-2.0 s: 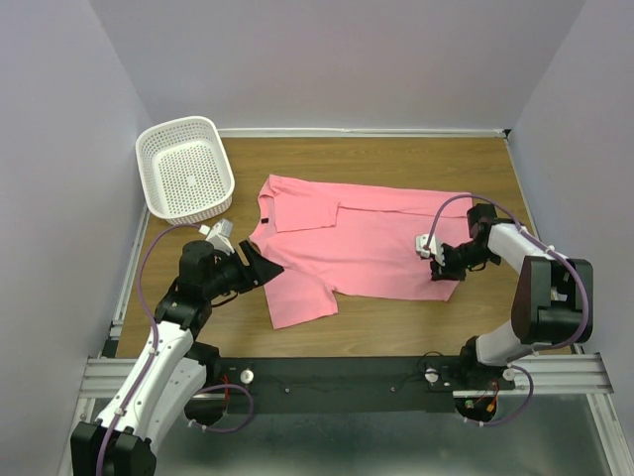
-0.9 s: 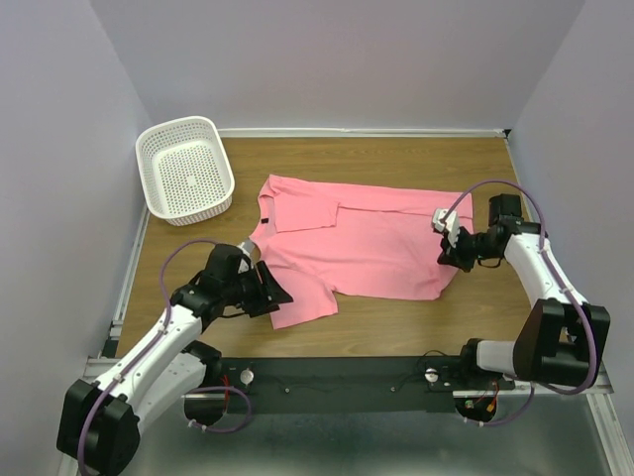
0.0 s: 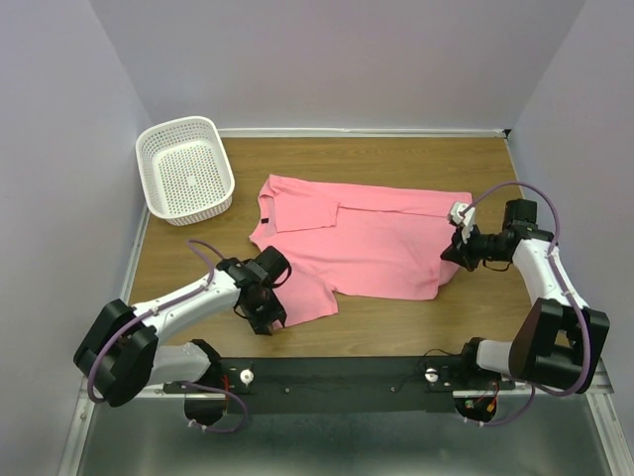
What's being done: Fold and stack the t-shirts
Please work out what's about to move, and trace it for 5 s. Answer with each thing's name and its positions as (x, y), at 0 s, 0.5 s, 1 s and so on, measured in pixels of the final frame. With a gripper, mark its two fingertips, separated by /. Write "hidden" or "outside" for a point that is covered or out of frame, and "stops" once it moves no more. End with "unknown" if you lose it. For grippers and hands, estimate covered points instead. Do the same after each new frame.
pink t-shirt: (351, 244) (351, 244) (351, 243) (351, 239) (353, 242) (358, 240) (362, 238) (363, 236) stops
robot's left gripper: (271, 333)/(282, 326) (274, 322)/(279, 319) (280, 310)/(280, 310) (282, 301)/(282, 301) (281, 299)/(281, 299) (286, 284)/(286, 284) (273, 258)/(273, 258) (270, 247)/(270, 247) (275, 242)/(275, 242) (278, 236)/(278, 236) (281, 225)/(281, 225)
robot's right gripper: (441, 255)/(441, 255) (442, 256)/(442, 256) (450, 251)/(450, 251) (474, 240)/(474, 240) (481, 249)/(481, 249) (481, 257)/(481, 257) (482, 265)/(482, 265) (484, 266)/(484, 266) (480, 267)/(480, 267) (478, 261)/(478, 261) (477, 255)/(477, 255)

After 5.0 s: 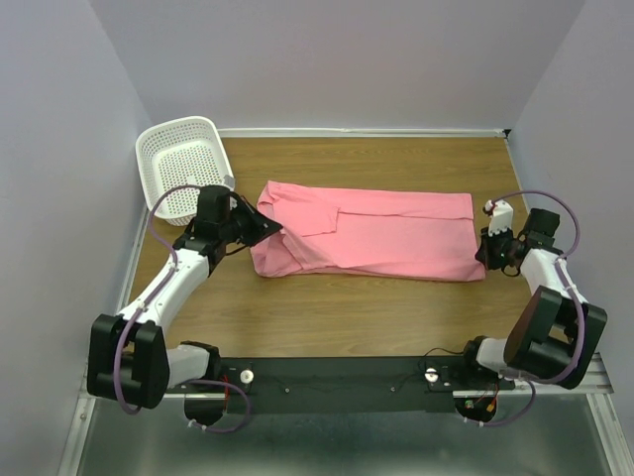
robot's left gripper: (281, 225)/(281, 225) (280, 218)/(280, 218) (280, 214)/(280, 214) (280, 211)/(280, 211) (280, 211)/(280, 211) (280, 211)/(280, 211) (280, 211)/(280, 211) (282, 202)/(282, 202) (295, 201)/(295, 201) (308, 201)/(308, 201) (315, 197)/(315, 197)
robot's right gripper: (477, 255)/(477, 255) (477, 249)/(477, 249) (476, 247)/(476, 247) (476, 245)/(476, 245) (477, 243)/(477, 243) (473, 240)/(482, 238) (477, 231)/(490, 227) stops

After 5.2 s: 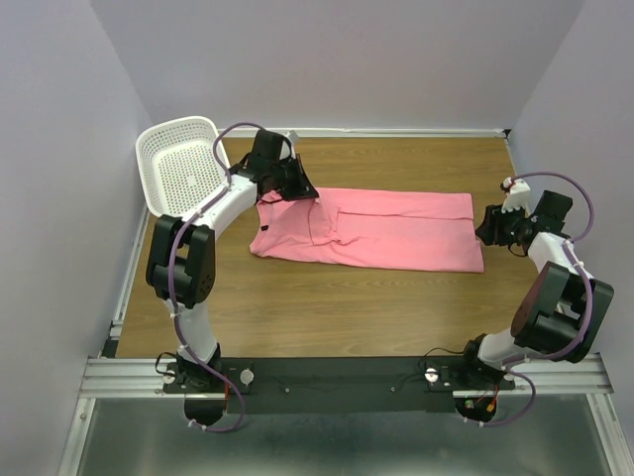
robot's left gripper: (317, 195)/(317, 195) (306, 191)/(316, 188) (222, 158)/(256, 161) (195, 205)/(232, 205) (191, 205)/(228, 204) (191, 205)/(228, 204) (191, 205)/(228, 204) (191, 205)/(228, 204) (191, 205)/(228, 204) (202, 206)/(236, 205) (268, 281)/(284, 269)
robot's right gripper: (477, 231)/(491, 228) (465, 236)/(480, 229) (341, 259)/(339, 238) (313, 246)/(316, 229) (314, 242)/(315, 232) (310, 246)/(312, 231) (311, 245)/(313, 235) (313, 241)/(313, 241) (332, 208)/(332, 208) (356, 197)/(368, 184) (366, 199)/(376, 184)

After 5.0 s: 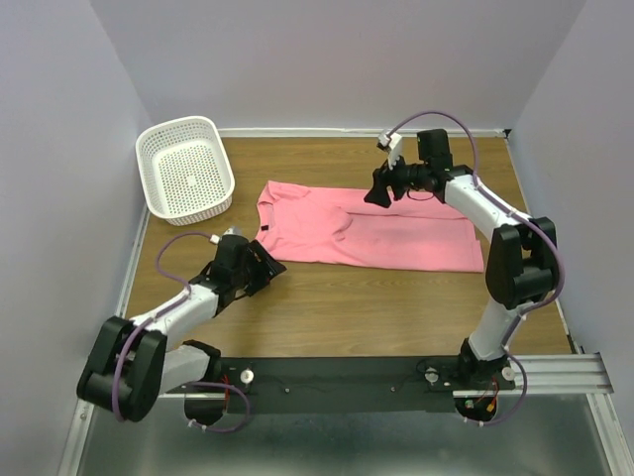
pink t-shirt: (364, 227) (364, 227) (364, 227) (364, 226) (376, 220) (394, 212) (394, 212) (373, 210) (347, 206) (347, 206) (342, 223)
robot's left gripper: (269, 279)/(284, 267) (268, 259)/(284, 248) (260, 251)/(275, 243) (261, 254)/(276, 247) (264, 257)/(279, 249) (296, 227)/(309, 220) (310, 202)/(315, 198) (279, 194)/(279, 194) (253, 171)/(275, 165) (207, 181)/(243, 184) (219, 196)/(253, 206)
robot's right gripper: (365, 199)/(376, 185) (345, 193)/(354, 182) (312, 192)/(323, 184) (318, 194)/(321, 192) (342, 177)/(342, 177) (402, 174)/(419, 171) (409, 194)/(425, 182) (410, 206)/(426, 192) (374, 270)/(380, 246) (375, 281)/(381, 262) (358, 295)/(358, 295)

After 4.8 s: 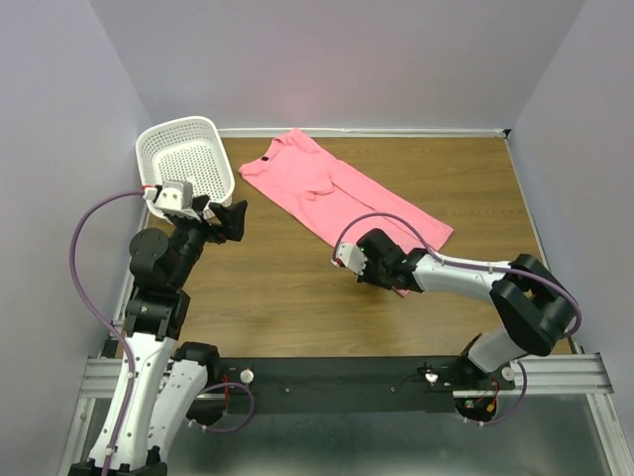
pink t-shirt: (347, 206) (335, 248) (335, 248) (335, 248) (335, 248) (335, 248) (335, 248) (335, 248) (335, 250) (333, 249) (328, 232)
robot's left gripper: (210, 195)/(245, 200) (230, 191)/(262, 208) (344, 250)/(359, 276) (353, 341)/(363, 358) (356, 339)/(366, 355) (358, 331)/(368, 347) (358, 332)/(368, 348) (360, 339)/(361, 341) (360, 344)/(360, 344) (359, 349)/(359, 349) (350, 286)/(350, 286)
robot's right gripper: (378, 274)/(378, 274) (331, 337)/(326, 308) (419, 254)/(429, 223) (434, 283)/(431, 260) (432, 293)/(427, 269) (424, 301)/(418, 277) (424, 301)/(418, 277) (425, 301)/(419, 276) (423, 328)/(414, 309) (414, 313)/(414, 313) (388, 253)/(388, 253)

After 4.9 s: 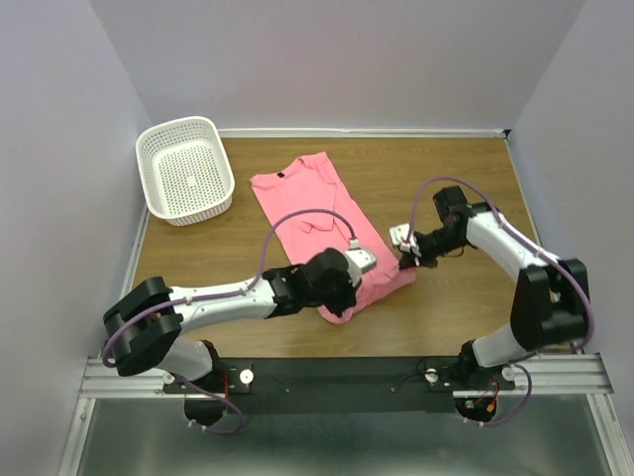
pink t-shirt: (329, 234) (323, 225) (320, 220) (320, 219) (320, 215) (320, 214) (320, 213) stops
robot's left gripper: (356, 304)/(356, 304) (314, 237)/(314, 237) (309, 232)/(309, 232) (307, 231)/(307, 231) (302, 222)/(302, 222) (300, 223)/(300, 223) (297, 225)/(297, 225) (290, 215)/(293, 216) (265, 211)/(285, 211) (296, 278)/(311, 274) (307, 276)/(317, 272)
robot's right gripper: (399, 267)/(399, 267) (350, 210)/(350, 210) (346, 205)/(346, 205) (343, 204)/(343, 204) (339, 191)/(339, 191) (339, 192)/(339, 192) (339, 190)/(339, 190) (338, 189)/(339, 188) (358, 197)/(368, 189) (373, 234)/(383, 230) (374, 235)/(384, 232)

